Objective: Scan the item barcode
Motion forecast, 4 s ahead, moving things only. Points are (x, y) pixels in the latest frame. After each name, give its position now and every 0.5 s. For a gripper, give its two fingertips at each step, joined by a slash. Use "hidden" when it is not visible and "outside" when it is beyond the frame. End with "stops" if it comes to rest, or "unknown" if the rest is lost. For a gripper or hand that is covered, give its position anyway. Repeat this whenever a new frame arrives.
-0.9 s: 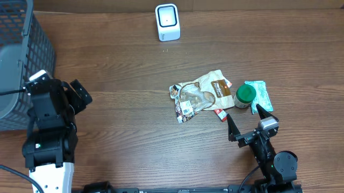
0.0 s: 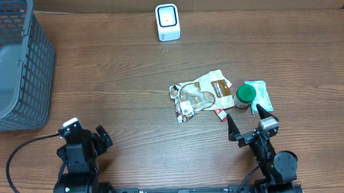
robot's left gripper: (73, 143)/(99, 128) (73, 149)/(99, 134) (58, 112)/(85, 99) (64, 108)/(92, 102) (84, 115)/(109, 108) (87, 115)/(114, 111) stops

